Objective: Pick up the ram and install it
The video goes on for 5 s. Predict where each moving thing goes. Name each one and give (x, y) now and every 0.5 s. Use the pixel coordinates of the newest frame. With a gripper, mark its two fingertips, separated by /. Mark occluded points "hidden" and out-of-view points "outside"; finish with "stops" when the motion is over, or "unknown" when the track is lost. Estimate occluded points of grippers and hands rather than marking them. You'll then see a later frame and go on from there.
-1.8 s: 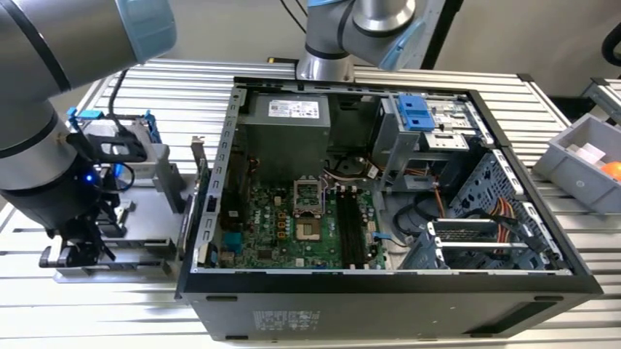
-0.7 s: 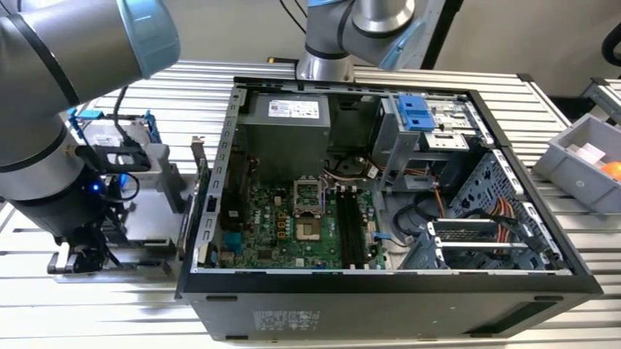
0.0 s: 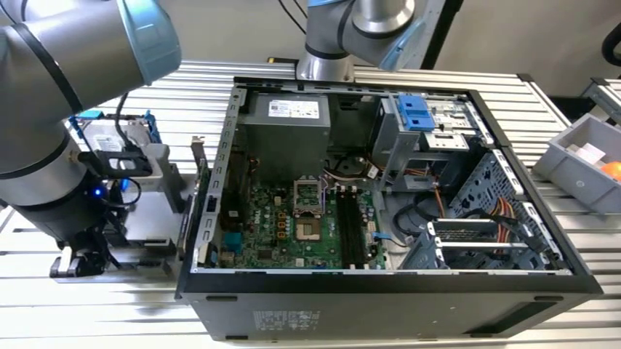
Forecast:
gripper: (123, 227)/(102, 285) (124, 231)/(103, 289) (124, 233)/(104, 291) (124, 234)/(103, 292) (124, 236)/(104, 294) (125, 237)/(104, 294) (125, 237)/(105, 294) (125, 236)/(105, 294) (119, 267)/(119, 267) stops

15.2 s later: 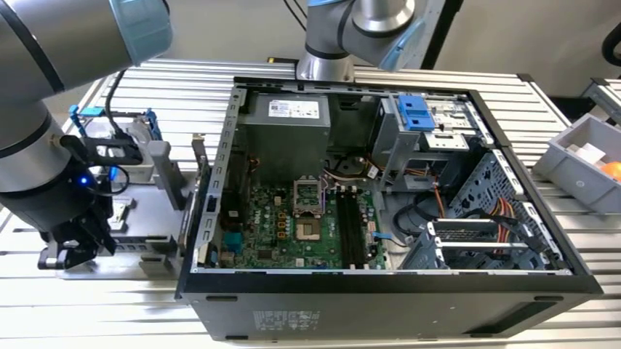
gripper: (107, 252)/(107, 252) (107, 251)/(107, 251) (106, 251)/(106, 251) (105, 250)/(105, 250) (104, 249)/(104, 249) (103, 248)/(103, 248) (102, 247)/(102, 247) (102, 246)/(102, 246) stops

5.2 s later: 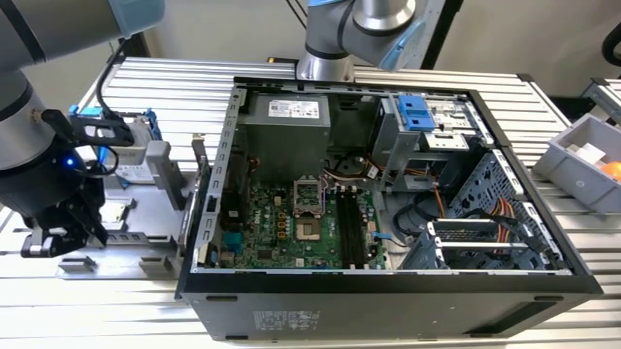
RAM stick: (115, 238) (114, 237) (113, 236) (113, 236) (112, 234) (111, 233) (111, 232) (110, 230) stops
gripper: (99, 242)/(99, 242) (98, 241)/(98, 241) (97, 240)/(97, 240) (96, 239)/(96, 239) (95, 238)/(95, 238) (94, 237)/(94, 237) (93, 236)/(93, 236) (92, 235)/(92, 235) (91, 234)/(91, 234) stops

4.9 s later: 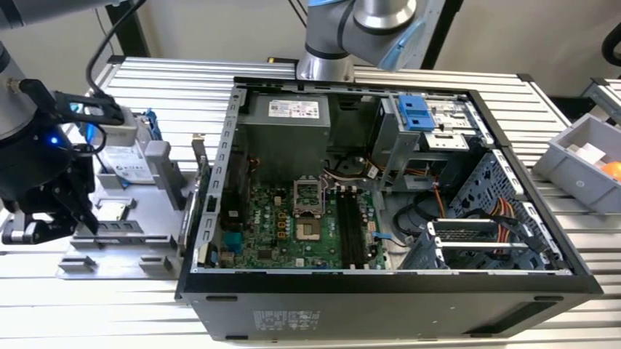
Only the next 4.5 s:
RAM stick: (108, 227) (107, 225) (106, 224) (105, 223) (104, 222) (103, 220) (102, 219) stops
gripper: (89, 231)/(89, 231) (88, 230)/(88, 230) (86, 228)/(86, 228) (85, 227)/(85, 227) (84, 225)/(84, 225) (82, 224)/(82, 224) (81, 223)/(81, 223) stops

